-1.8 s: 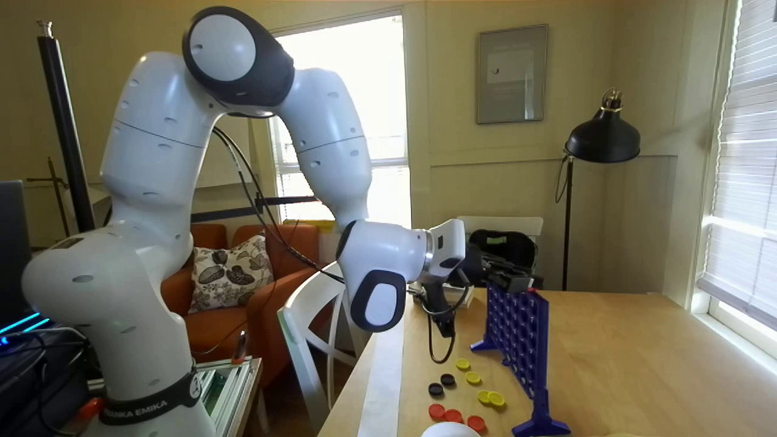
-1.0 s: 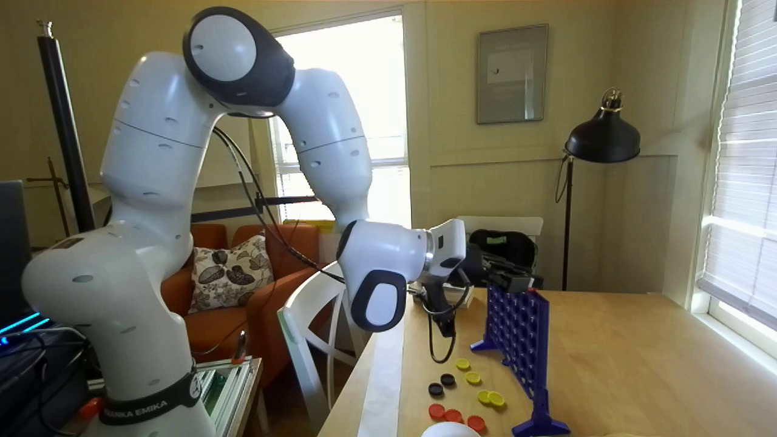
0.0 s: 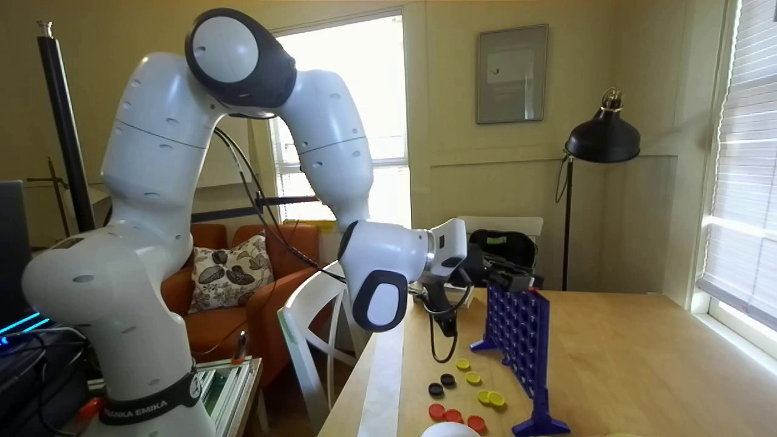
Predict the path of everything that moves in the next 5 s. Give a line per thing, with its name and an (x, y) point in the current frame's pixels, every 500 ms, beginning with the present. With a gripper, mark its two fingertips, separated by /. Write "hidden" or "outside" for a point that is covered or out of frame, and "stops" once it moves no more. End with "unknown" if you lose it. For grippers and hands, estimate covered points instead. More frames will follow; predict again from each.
gripper: (540, 281)/(529, 274) (541, 279)/(531, 273) (541, 278)/(530, 272) (543, 275)/(532, 269) (544, 275)/(533, 269) (548, 278)/(537, 272) (545, 279)/(534, 272) (541, 279)/(531, 273) (542, 283)/(528, 274) (542, 289)/(516, 271) (543, 279)/(517, 262)

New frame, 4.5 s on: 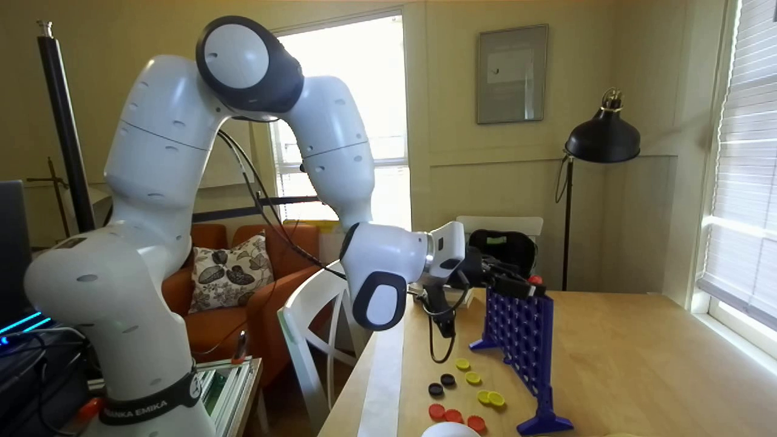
gripper: (542, 289)/(516, 271) (543, 278)/(517, 261) (542, 264)/(526, 255) (537, 262)/(536, 261) (540, 265)/(540, 265) (538, 267)/(538, 267) (536, 249)/(536, 249) (535, 249)/(535, 249) (537, 264)/(536, 264) stops

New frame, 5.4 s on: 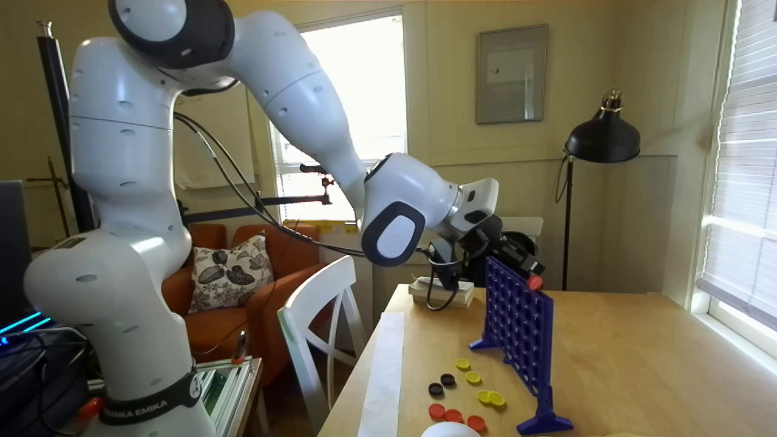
gripper: (540, 269)/(540, 269) (547, 269)/(547, 268) (545, 271)/(545, 271) (545, 272)/(545, 272) (545, 267)/(545, 267) (544, 267)/(544, 267) (542, 271)/(541, 271) (541, 270)/(540, 270) (540, 264)/(540, 264) (530, 251)/(526, 247) (505, 241)/(491, 230)

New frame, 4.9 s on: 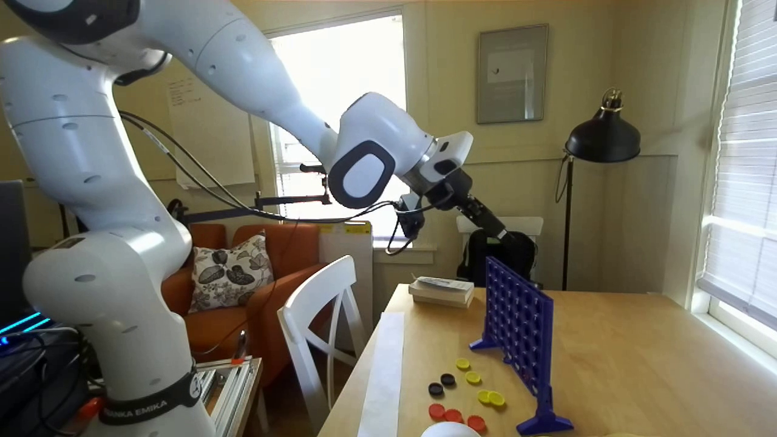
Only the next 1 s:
gripper: (510, 241)/(497, 231) (473, 239)/(461, 223) (452, 249)/(443, 232)

